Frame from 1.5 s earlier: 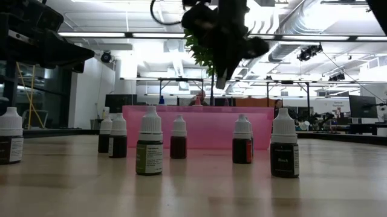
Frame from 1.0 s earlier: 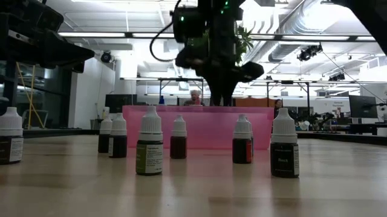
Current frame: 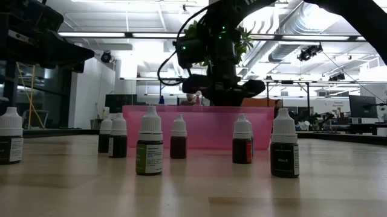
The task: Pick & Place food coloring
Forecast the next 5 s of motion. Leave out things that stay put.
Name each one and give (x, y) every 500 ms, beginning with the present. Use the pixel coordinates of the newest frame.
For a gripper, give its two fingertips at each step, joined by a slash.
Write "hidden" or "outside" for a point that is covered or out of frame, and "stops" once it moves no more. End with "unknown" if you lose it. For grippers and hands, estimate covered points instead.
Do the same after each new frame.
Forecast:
robot's right gripper: (228, 126)/(232, 125) (226, 128)/(231, 128) (225, 128)/(231, 128) (225, 128)/(231, 128) (225, 128)/(231, 128) (225, 128)/(231, 128) (222, 128)/(233, 128) (220, 127)/(231, 127) (222, 115)/(233, 116) (223, 90)/(234, 92) (251, 45)/(259, 53)

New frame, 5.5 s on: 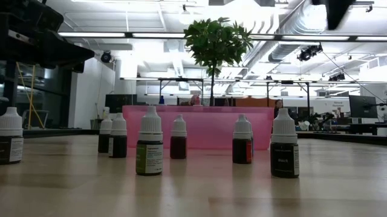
robot's right gripper: (333, 17)/(332, 31) (350, 66)/(361, 76) (251, 87)/(271, 92) (233, 111)/(254, 111) (238, 120)/(259, 118) (240, 122)/(261, 120) (239, 126)/(260, 123) (237, 134)/(258, 132) (235, 144)/(257, 142) (239, 130)/(252, 130) (243, 130)/(252, 130)

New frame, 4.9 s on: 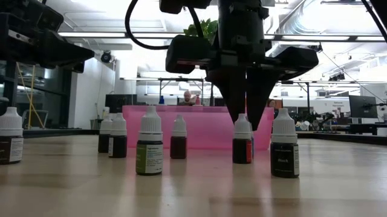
blue-label food coloring bottle: (246, 138) (245, 137) (241, 127) (228, 82) (216, 52) hidden hidden hidden hidden hidden hidden
robot's right gripper: (243, 130)/(252, 130) (244, 130)/(250, 130) (241, 119)/(246, 120) (230, 72)/(235, 73) (215, 46)/(218, 48) (238, 69)/(240, 70) (233, 101)/(235, 101) (236, 111)/(239, 111) (238, 123)/(241, 122) (236, 127)/(239, 127) (234, 127)/(238, 127)

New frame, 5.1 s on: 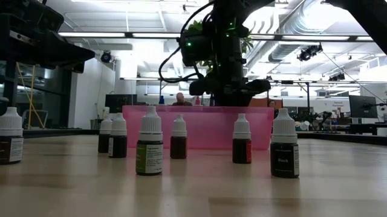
robot's right gripper: (234, 127)/(238, 127) (233, 127)/(239, 126) (232, 126)/(241, 124) (224, 102)/(234, 102) (226, 62)/(235, 66) (254, 35)/(255, 44) (275, 21)/(270, 41) (273, 53)/(267, 70) (283, 78)/(308, 82) (270, 113)/(300, 113) (271, 134)/(303, 133)

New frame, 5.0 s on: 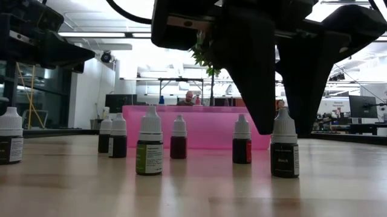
black-label food coloring bottle: (284, 144) (284, 144) (287, 145) (252, 102) (217, 59) (198, 57) (201, 64) (211, 77) hidden hidden hidden
robot's right gripper: (271, 134)/(303, 133) (274, 134)/(298, 134) (283, 133)/(293, 133) (260, 60)/(268, 62) (216, 26)/(222, 28) (199, 52)/(202, 54) (202, 59)/(204, 60) (212, 74)/(215, 74) (204, 104)/(207, 104) (208, 112)/(211, 112) (217, 124)/(221, 124)

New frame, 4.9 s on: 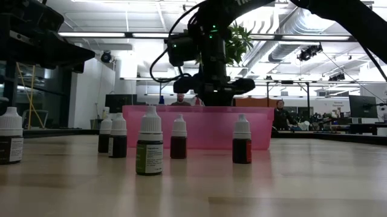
robot's right gripper: (217, 124)/(221, 124) (220, 124)/(224, 124) (226, 129)/(230, 128) (225, 131)/(229, 130) (223, 132)/(230, 130) (223, 123)/(232, 122) (221, 99)/(230, 99) (219, 68)/(226, 71) (234, 46)/(232, 54) (263, 21)/(255, 34) (259, 62)/(249, 71)

